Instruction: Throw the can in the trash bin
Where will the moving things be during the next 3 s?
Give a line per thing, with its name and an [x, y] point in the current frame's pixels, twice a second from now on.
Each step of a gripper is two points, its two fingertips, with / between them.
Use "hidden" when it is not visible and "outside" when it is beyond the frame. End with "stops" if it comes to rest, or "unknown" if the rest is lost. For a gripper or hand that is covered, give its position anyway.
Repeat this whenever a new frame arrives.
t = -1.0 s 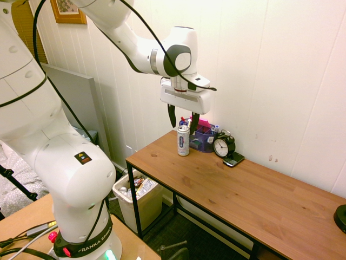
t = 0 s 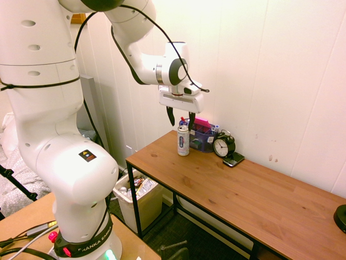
white drink can: [183, 141] [183, 141] [183, 141] [183, 141] [179, 135] [159, 119] [142, 118]
gripper: [190, 131]/[175, 126] [187, 128]/[172, 124] [190, 136]/[176, 132] [191, 137]/[177, 132] [186, 133]/[177, 131] [161, 108]/[152, 108] [141, 110]/[133, 109]

